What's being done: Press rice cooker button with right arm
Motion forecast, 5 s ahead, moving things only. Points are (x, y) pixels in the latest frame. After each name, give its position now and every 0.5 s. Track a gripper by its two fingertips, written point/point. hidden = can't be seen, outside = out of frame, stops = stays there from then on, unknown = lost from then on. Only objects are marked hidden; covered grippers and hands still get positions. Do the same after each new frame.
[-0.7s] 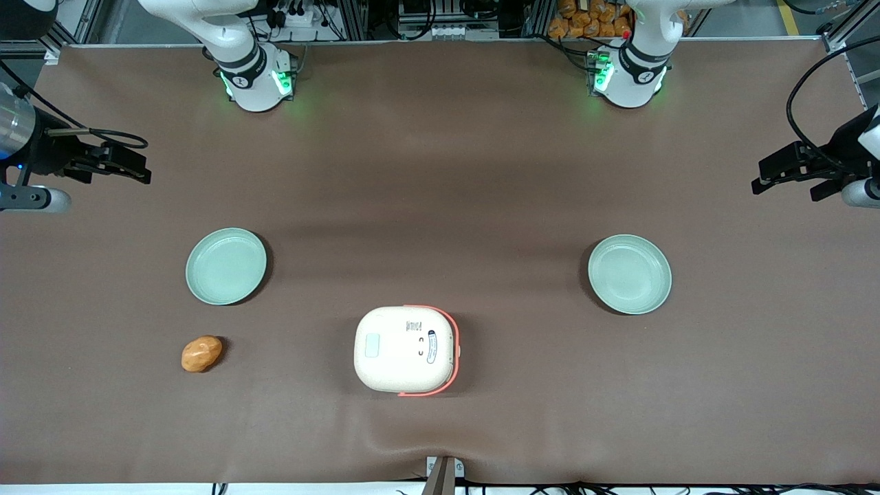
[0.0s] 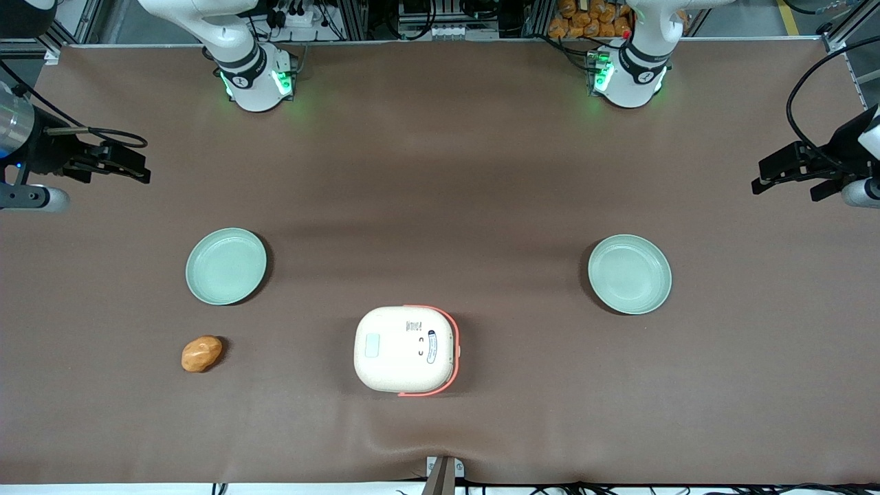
gripper: (94, 178)/(148, 178) (106, 187)/(161, 184) (189, 232)/(242, 220) (281, 295)/(309, 287) (345, 332)/(345, 332) (370, 351)/(370, 351) (371, 356)/(372, 356) stops

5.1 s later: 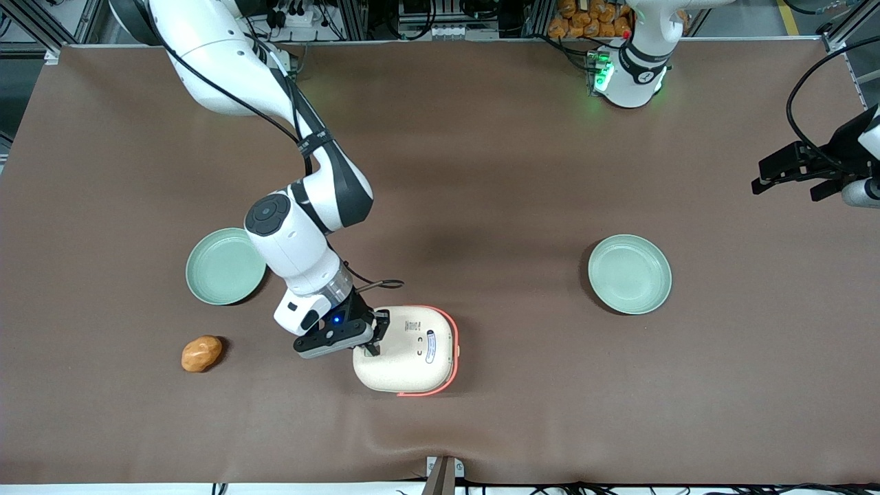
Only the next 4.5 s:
white rice cooker lid: (404, 349) (404, 349) (404, 349) (406, 348) (418, 344) (441, 341) stops
gripper: (377, 353)/(377, 353) (378, 353)/(378, 352) (377, 351)/(378, 351) (376, 346)/(377, 345) (364, 331)/(368, 330) (309, 314)/(347, 304) (208, 255)/(258, 246) (107, 177)/(162, 173) (44, 157)/(101, 158) (39, 157)/(97, 157)

